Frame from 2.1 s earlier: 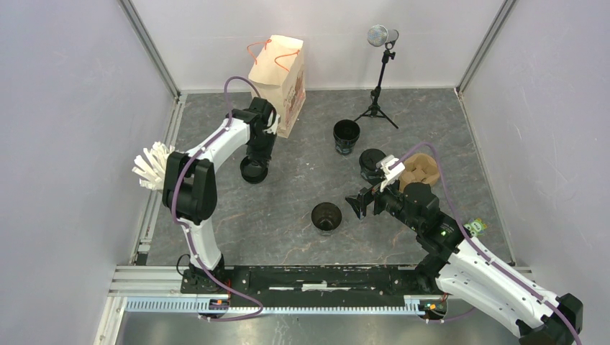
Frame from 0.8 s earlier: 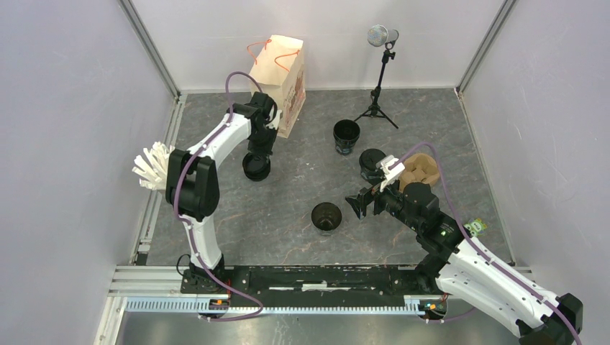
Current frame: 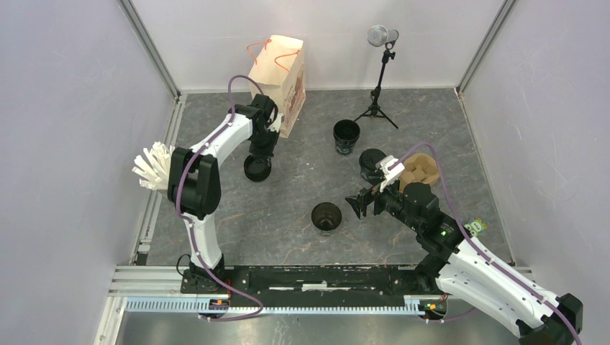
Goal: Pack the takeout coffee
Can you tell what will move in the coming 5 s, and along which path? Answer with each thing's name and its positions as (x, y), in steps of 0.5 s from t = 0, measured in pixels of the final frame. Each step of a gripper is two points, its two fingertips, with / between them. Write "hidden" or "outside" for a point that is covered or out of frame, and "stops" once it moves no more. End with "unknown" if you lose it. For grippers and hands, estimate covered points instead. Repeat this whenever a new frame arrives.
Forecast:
robot's left gripper: (269, 164)/(269, 164) (265, 160)/(265, 160) (264, 161)/(264, 161) (258, 162)/(258, 162) (259, 163)/(259, 163) (258, 161)/(263, 162) (258, 156)/(262, 156) stops

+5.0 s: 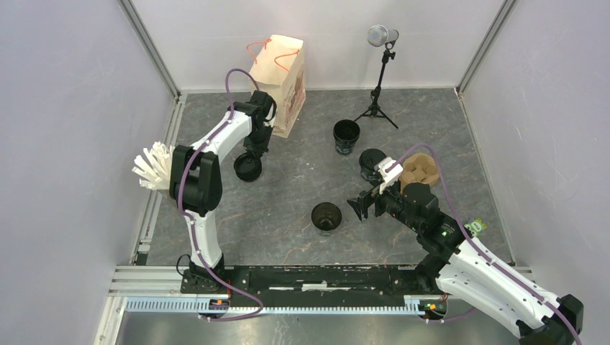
black coffee lid: (248, 167) (248, 163) (248, 163) (248, 162) (261, 161) (283, 160) (310, 175) (326, 193) (339, 210) (366, 232) (367, 233)
black printed coffee cup: (326, 218) (326, 218) (326, 218) (326, 218) (326, 218) (326, 218) (326, 218) (322, 217) (313, 216) (297, 212) (293, 210)
robot's left gripper: (258, 157)/(259, 157) (259, 158)/(259, 158) (259, 158)/(259, 158) (257, 155)/(257, 155) (260, 146)/(260, 146) (285, 155)/(285, 155) (313, 172)/(313, 172) (325, 179)/(325, 179) (319, 174)/(319, 174) (284, 171)/(295, 173) (266, 203)/(282, 206)
robot's right gripper: (347, 199)/(369, 182) (347, 200)/(369, 182) (347, 200)/(369, 182) (347, 200)/(368, 183) (345, 192)/(367, 172) (335, 191)/(354, 163) (321, 197)/(338, 169) (320, 196)/(341, 169) (315, 198)/(332, 173) (327, 184)/(351, 166) (351, 221)/(366, 212)

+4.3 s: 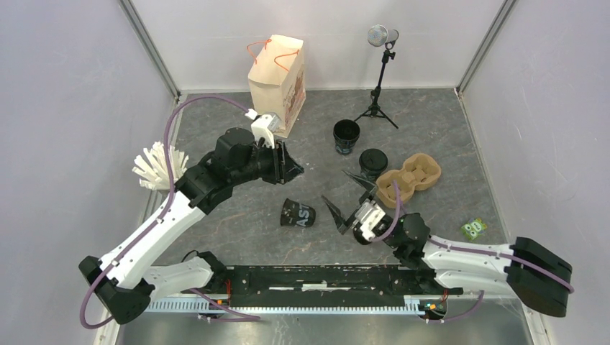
black coffee lid: (366, 232) (366, 233) (367, 234) (367, 234) (367, 234) (367, 234) (367, 234) (367, 234) (363, 235) (361, 234) (340, 218)
black printed coffee cup: (298, 213) (295, 211) (291, 208) (288, 203) (282, 199) (275, 201) stops
robot's left gripper: (295, 167)/(303, 169) (274, 188)/(289, 191) (269, 199)/(284, 201) (285, 200)/(288, 200) (288, 186)/(288, 186) (287, 202)/(287, 202) (286, 198)/(297, 203) (260, 170)/(289, 180) (251, 191)/(278, 204) (251, 191)/(277, 204) (274, 193)/(295, 210)
robot's right gripper: (321, 195)/(341, 170) (342, 209)/(358, 198) (352, 222)/(366, 213) (353, 221)/(368, 212) (354, 221)/(371, 211) (356, 224)/(373, 214) (356, 228)/(370, 220) (354, 239)/(363, 233) (347, 240)/(355, 234) (353, 238)/(353, 238) (333, 217)/(333, 217)

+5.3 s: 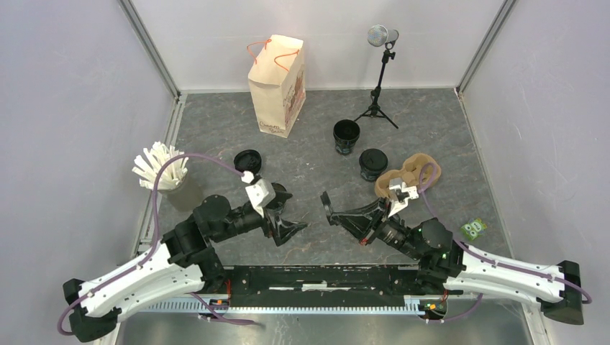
black coffee lid: (327, 208) (321, 215) (320, 210) (321, 209) (322, 209) (322, 210) (302, 196) (279, 182) (275, 190) (274, 194) (273, 195)
robot's left gripper: (294, 196)/(307, 222) (310, 199)/(316, 232) (315, 192)/(322, 225) (316, 191)/(323, 224) (318, 192)/(325, 224) (319, 196)/(325, 225) (308, 189)/(317, 216) (264, 173)/(283, 193) (254, 178)/(274, 194) (259, 184)/(279, 200) (258, 189)/(277, 205)
robot's right gripper: (330, 216)/(330, 216) (326, 221)/(326, 221) (325, 213)/(325, 213) (326, 211)/(326, 211) (327, 211)/(327, 211) (328, 212)/(328, 212) (333, 212)/(336, 206) (336, 212)/(347, 204) (342, 213)/(355, 204) (345, 212)/(359, 203) (346, 211)/(361, 202)

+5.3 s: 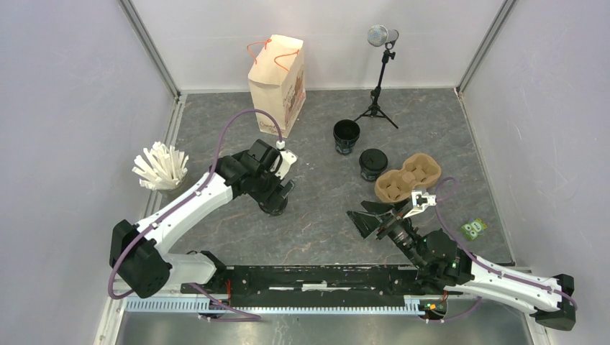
black coffee lid: (273, 199) (280, 220) (288, 241) (288, 241) (288, 241) (294, 246) (319, 236) (338, 225) (339, 217) (331, 210) (324, 204)
black printed coffee cup: (273, 198) (273, 198) (273, 198) (273, 198) (273, 198) (283, 201) (301, 206) (313, 208) stops
robot's left gripper: (258, 189)/(277, 206) (258, 189)/(277, 206) (245, 170)/(271, 181) (244, 184)/(264, 189) (257, 193)/(265, 195) (271, 196)/(272, 197) (288, 200)/(289, 200) (299, 203)/(307, 205) (300, 175)/(314, 182) (313, 191)/(323, 204) (316, 195)/(316, 195)
robot's right gripper: (346, 211)/(361, 202) (347, 211)/(361, 202) (325, 224)/(345, 211) (308, 246)/(315, 239) (297, 244)/(304, 238) (303, 235)/(304, 235) (330, 228)/(330, 228) (354, 215)/(354, 215) (355, 206)/(355, 206) (342, 197)/(342, 197) (333, 197)/(339, 193)

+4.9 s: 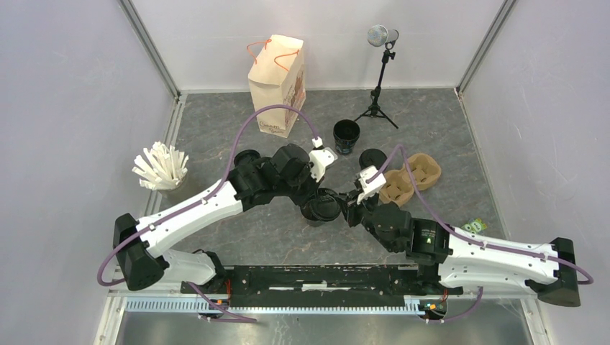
black coffee lid: (324, 205) (321, 194) (334, 208) (335, 211) (335, 211) (335, 209) (338, 205) stops
robot's left gripper: (316, 195)/(316, 195) (313, 188)/(313, 188) (330, 202)/(330, 202) (332, 209)/(332, 209) (335, 207)/(335, 208) (336, 202)/(336, 202) stops
robot's right gripper: (335, 196)/(338, 194) (336, 209)/(356, 182) (333, 230)/(350, 200) (327, 231)/(344, 202) (328, 229)/(348, 202) (330, 224)/(353, 196) (327, 226)/(348, 197) (328, 222)/(352, 194) stops

